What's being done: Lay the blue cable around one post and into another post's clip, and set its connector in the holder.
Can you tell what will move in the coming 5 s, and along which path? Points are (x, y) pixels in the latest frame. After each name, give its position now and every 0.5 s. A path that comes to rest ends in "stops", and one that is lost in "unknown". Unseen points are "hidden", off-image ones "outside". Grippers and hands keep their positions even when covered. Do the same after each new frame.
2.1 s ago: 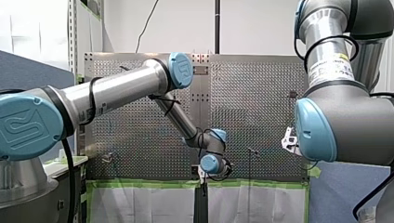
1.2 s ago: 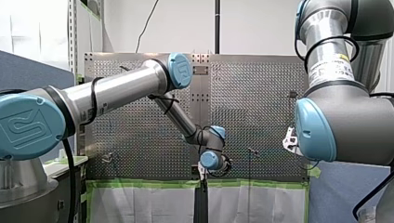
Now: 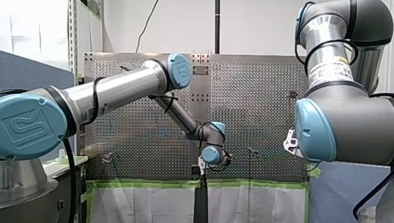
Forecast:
robot's left gripper: (228, 160) (229, 158) (230, 159) (230, 163) (230, 161) (228, 162) (232, 162) (237, 153) (238, 158) stops
robot's right gripper: (306, 149) (306, 147) (305, 148) (304, 147) (304, 146) (304, 145) (303, 146) (294, 145) stops

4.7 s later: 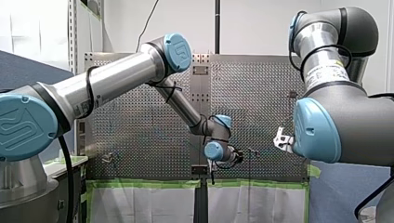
blue cable with connector: (194, 142) (194, 142) (194, 141) (196, 137) (198, 131) (200, 128) (200, 128) (198, 131) (197, 133) (195, 145) (194, 149)
robot's left gripper: (241, 157) (239, 158) (231, 161) (232, 150) (229, 136) (217, 125) (210, 116) (204, 110) (199, 110) (189, 132) (174, 142)

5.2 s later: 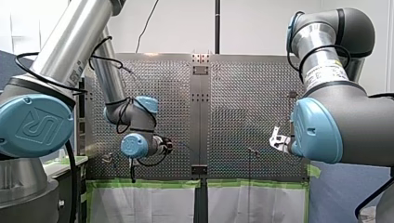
blue cable with connector: (194, 151) (194, 151) (197, 150) (203, 144) (208, 138) (213, 134) (217, 133) stops
robot's right gripper: (286, 145) (284, 145) (285, 137) (284, 121) (284, 105) (285, 96) (287, 88) (290, 88) (301, 93) (300, 91) (299, 94)

